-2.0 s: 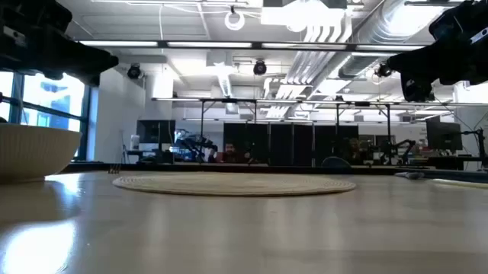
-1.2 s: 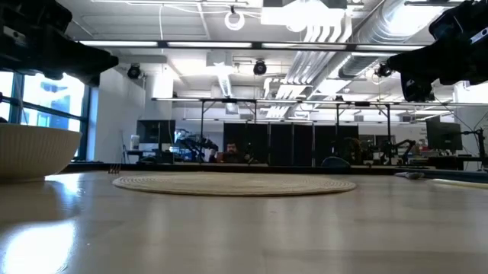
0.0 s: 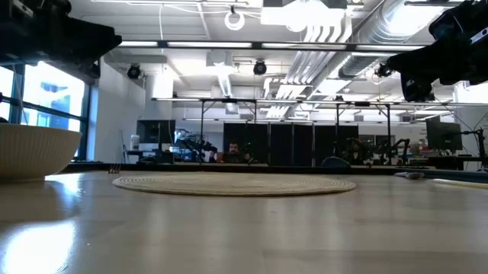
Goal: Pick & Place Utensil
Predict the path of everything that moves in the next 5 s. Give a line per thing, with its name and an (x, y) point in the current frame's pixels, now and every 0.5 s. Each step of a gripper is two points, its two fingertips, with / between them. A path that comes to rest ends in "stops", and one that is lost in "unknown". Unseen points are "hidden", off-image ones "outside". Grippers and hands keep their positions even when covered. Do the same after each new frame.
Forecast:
robot's left gripper: (120, 38)/(113, 31) (136, 34)/(131, 28) (150, 41)/(145, 33) (134, 8)/outside (112, 30)/(107, 15) (59, 87)/(58, 82) (45, 105)/(46, 103) (48, 105)/(54, 103) (39, 128)/(47, 129) (33, 141)/(41, 142) (39, 142)/(42, 142)

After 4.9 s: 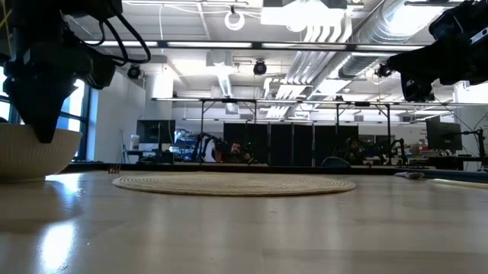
white ribbed bowl: (23, 151) (27, 151) (74, 133) (121, 114) (168, 103) (217, 122) (227, 146) (236, 153) (238, 154) stops
robot's left gripper: (42, 142)/(46, 142) (38, 142)/(39, 142) (45, 136)/(45, 136) (85, 102)/(85, 102) (172, 91)/(172, 91) (222, 114)/(222, 114) (226, 137)/(226, 137) (232, 148)/(232, 148) (234, 146)/(233, 146) (233, 137)/(234, 140) (201, 62)/(202, 55)

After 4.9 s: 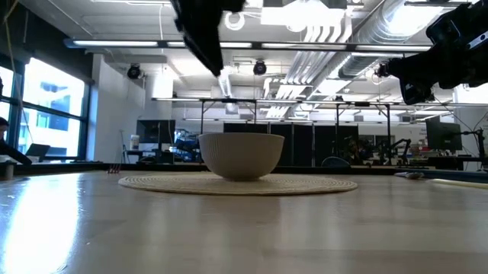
blue faceted glass: hidden hidden hidden hidden hidden hidden hidden hidden hidden (0, 49) (23, 75)
robot's left gripper: (216, 74)/(218, 70) (127, 29)/(122, 11) outside outside outside outside outside outside outside outside (26, 72)/(25, 72)

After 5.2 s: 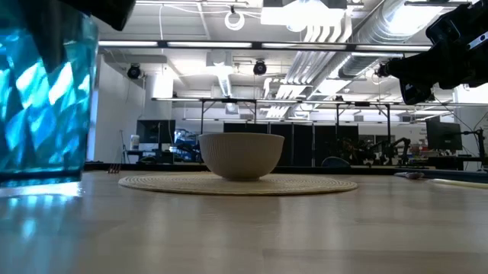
blue faceted glass: (38, 91) (46, 82) (31, 98) (32, 101) stops
robot's left gripper: (50, 70)/(50, 69) (57, 62)/(57, 62) (42, 73)/(42, 73) (51, 69)/(50, 63) (11, 1)/outside outside outside outside outside outside outside

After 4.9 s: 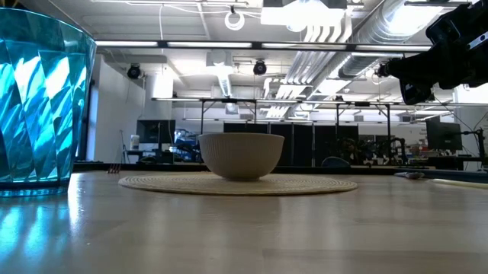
blue faceted glass: (36, 102) (36, 102) (36, 102) (38, 102) (42, 102) (48, 102) (50, 102) (57, 102) (61, 97) (65, 67) (76, 40)
robot's left gripper: outside outside (23, 154)/outside (41, 149)/(13, 151) (54, 151)/(34, 151) (66, 157)/(51, 165) (69, 157)/(55, 165) (75, 165)/(69, 170) (73, 165)/(68, 169) (75, 129)/(69, 123) (83, 95)/(77, 77)
robot's right gripper: (387, 69)/(386, 69) (387, 69)/(386, 69) (387, 68)/(386, 69) (387, 68)/(386, 69) (387, 68)/(386, 69) (387, 68)/(386, 69) (387, 69)/(386, 69) (387, 69)/(386, 69) (388, 68)/(387, 69) (385, 69)/(384, 70) (393, 25)/(392, 26)

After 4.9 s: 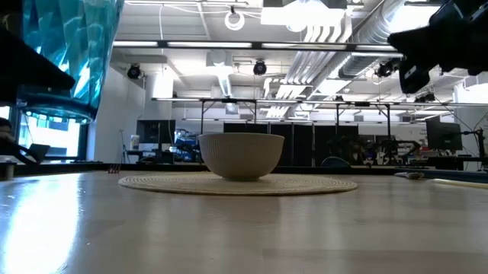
blue faceted glass: (69, 40) (105, 40) (135, 25) (165, 9) (193, 10) (212, 11) (229, 19) (237, 27) (239, 33) (240, 31) (250, 29)
robot's left gripper: (79, 102)/(71, 84) (107, 99)/(105, 84) (157, 82)/(156, 63) (182, 40)/(177, 8) (203, 47)/(207, 18) (221, 45)/(225, 16) (239, 56)/(248, 35) (244, 60)/(252, 38) (245, 66)/(253, 45) (247, 66)/(255, 45) (236, 88)/(242, 69)
robot's right gripper: (389, 38)/(388, 39) (383, 7)/(382, 8) (317, 16)/(316, 18) outside/(246, 20) outside/(232, 6) outside/(232, 21) outside/(232, 32) (230, 6)/(233, 41) (231, 15)/(233, 47) (231, 18)/(234, 46) (233, 14)/(237, 40)

